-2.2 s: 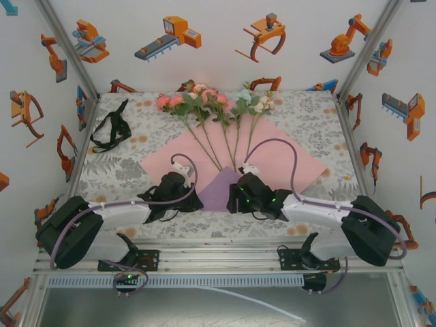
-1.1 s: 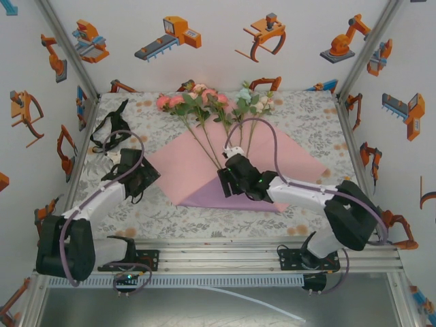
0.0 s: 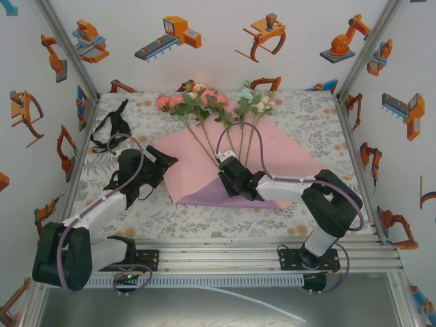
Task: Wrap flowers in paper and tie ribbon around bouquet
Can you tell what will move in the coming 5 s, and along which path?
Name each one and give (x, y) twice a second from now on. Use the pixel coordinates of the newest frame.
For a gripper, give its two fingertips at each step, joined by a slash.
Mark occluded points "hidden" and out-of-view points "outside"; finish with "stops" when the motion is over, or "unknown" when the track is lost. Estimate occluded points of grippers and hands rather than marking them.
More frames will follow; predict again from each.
pink and purple wrapping paper: (236, 163) (239, 162) (245, 162) (251, 162) (253, 162) (255, 163) stops
robot's left gripper: (157, 167)/(166, 154) (163, 173)/(163, 173) (188, 139)/(188, 139) (201, 144)/(201, 144) (212, 140)/(212, 140) (220, 138)/(222, 135) (202, 125)/(213, 118) (202, 146)/(207, 144) (204, 145)/(209, 143) (200, 140)/(204, 138) (179, 123)/(184, 120)
robot's right gripper: (226, 180)/(233, 176) (225, 180)/(234, 176) (223, 179)/(232, 175) (225, 182)/(235, 177) (229, 175)/(243, 174) (229, 173)/(230, 174) (240, 177)/(240, 177) (243, 178)/(251, 180) (226, 174)/(235, 174) (232, 192)/(234, 192) (235, 193)/(237, 193)

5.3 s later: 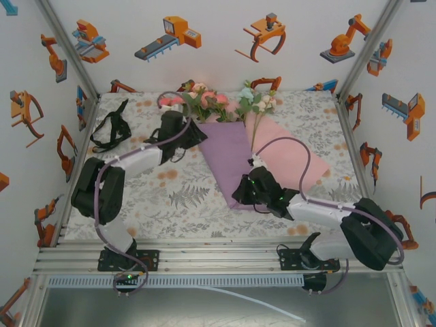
pink and purple wrapping paper: (258, 161) (257, 160) (257, 159) (258, 159) (260, 158) (259, 159) (255, 158) (248, 156) (243, 155) (240, 155) (238, 155)
robot's left gripper: (195, 131)/(201, 128) (233, 173)/(239, 172) (237, 174)/(243, 172) stops
robot's right gripper: (236, 185)/(238, 186) (292, 161)/(304, 173) (310, 169)/(323, 183) (296, 166)/(305, 180) (289, 178)/(298, 193) (278, 183)/(285, 194) (274, 191)/(277, 193) (262, 178)/(273, 179) (273, 164)/(276, 164) (248, 162)/(255, 160) (239, 166)/(246, 165)

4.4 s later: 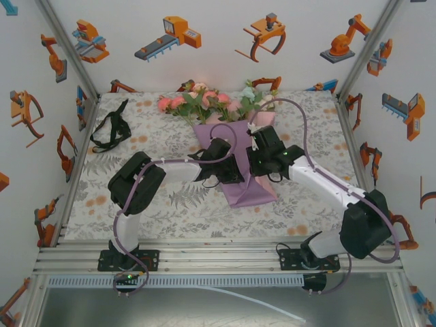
robot's left gripper: (237, 172)/(242, 170) (237, 172)/(242, 170) (232, 170)/(239, 168) (217, 154)/(224, 150) (219, 119)/(230, 108) (224, 136)/(232, 129) (220, 135)/(220, 135) (219, 133)/(219, 133) stops
robot's right gripper: (249, 162)/(256, 160) (242, 165)/(247, 163) (245, 173)/(248, 173) (243, 176)/(248, 176) (241, 177)/(248, 176) (241, 177)/(248, 177) (237, 177)/(249, 175) (262, 178)/(280, 180) (267, 188)/(278, 194) (272, 195)/(277, 197) (275, 191)/(275, 191)

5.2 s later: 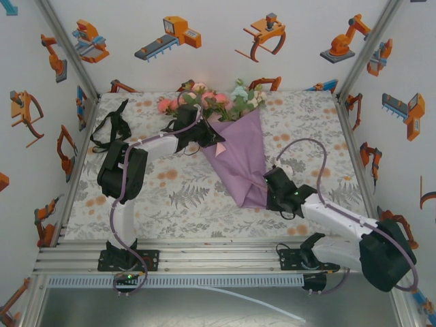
robot's left gripper: (219, 132)/(219, 132) (215, 134)/(215, 134) (212, 132)/(212, 132) (213, 132)/(213, 132) (211, 126)/(211, 126) (214, 120)/(214, 120) (203, 126)/(211, 121) (219, 156)/(229, 153) (217, 159)/(223, 158) stops
robot's right gripper: (270, 195)/(276, 195) (260, 192)/(264, 191) (254, 177)/(263, 177) (252, 192)/(253, 192) (249, 177)/(255, 178) (241, 161)/(248, 162) (239, 164)/(246, 165) (241, 160)/(248, 162) (254, 144)/(260, 147) (260, 129)/(264, 133) (263, 108)/(267, 113)

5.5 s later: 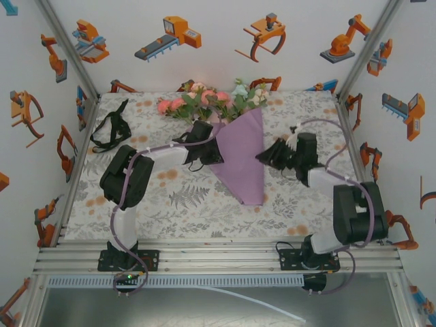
robot's left gripper: (217, 152)/(221, 151) (215, 146)/(220, 145) (213, 133)/(224, 131) (217, 135)/(227, 133) (233, 153)/(240, 152) (224, 166)/(228, 165) (222, 164)/(225, 163) (222, 164)/(225, 163) (221, 163)/(224, 162) (216, 160)/(224, 158) (192, 126)/(202, 121)
robot's right gripper: (262, 148)/(266, 151) (257, 185)/(261, 187) (263, 164)/(268, 167) (259, 166)/(263, 168) (244, 170)/(246, 171) (249, 160)/(252, 161) (260, 193)/(262, 194) (266, 187)/(269, 189) (267, 181)/(268, 182) (263, 182)/(265, 184) (263, 152)/(266, 154)

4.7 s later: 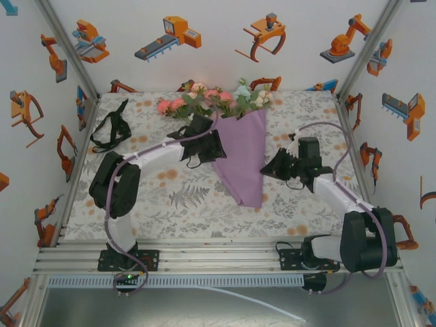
black ribbon: (113, 130) (113, 130) (113, 130) (123, 130) (150, 131) (171, 129) (176, 117) (181, 106) (203, 145) (226, 184) (231, 192)
robot's left gripper: (212, 149)/(222, 146) (167, 120)/(177, 114) (104, 112)/(115, 108) (112, 115)/(112, 115) (133, 79)/(133, 79) (188, 75)/(188, 75) (189, 62)/(189, 62) (129, 52)/(129, 52) (222, 164)/(223, 164) (174, 151)/(189, 149) (160, 166)/(175, 166)
robot's right gripper: (266, 162)/(268, 163) (262, 147)/(266, 149) (263, 135)/(268, 139) (264, 134)/(270, 137) (249, 121)/(260, 124) (212, 97)/(221, 90) (186, 105)/(193, 99) (233, 82)/(233, 82) (311, 121)/(311, 121) (335, 171)/(335, 171) (334, 171)/(334, 171)

